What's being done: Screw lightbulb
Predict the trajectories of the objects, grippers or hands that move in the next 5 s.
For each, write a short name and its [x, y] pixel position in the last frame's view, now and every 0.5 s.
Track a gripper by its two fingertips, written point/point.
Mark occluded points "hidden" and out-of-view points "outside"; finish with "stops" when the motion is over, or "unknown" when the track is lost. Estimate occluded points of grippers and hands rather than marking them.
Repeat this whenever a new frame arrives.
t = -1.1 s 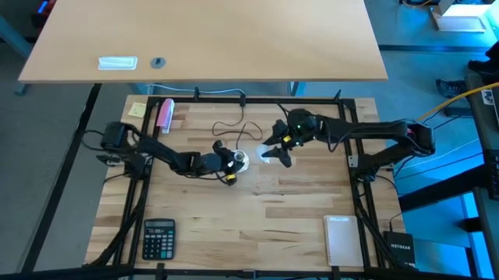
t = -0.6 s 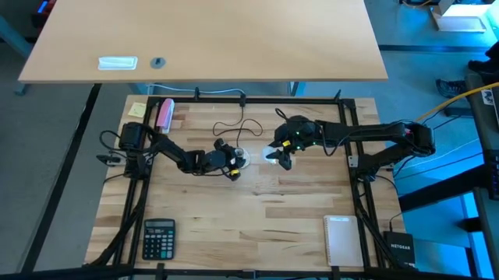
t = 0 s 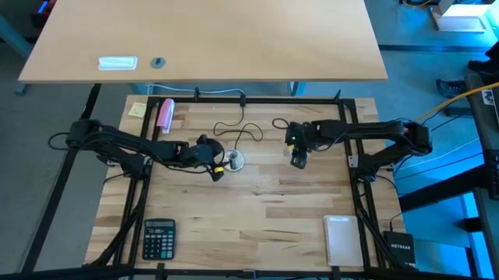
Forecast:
robot's left gripper: [224, 150]/[230, 162] [224, 153]/[229, 165] [225, 148]/[230, 161] [208, 146]/[210, 155] [204, 153]/[205, 162] [194, 151]/[195, 159] stops
robot's right gripper: [293, 152]/[297, 144] [289, 160]/[291, 152] [294, 156]/[297, 140] [290, 150]/[293, 136] [298, 159]/[300, 146] [307, 156]/[307, 143] stops

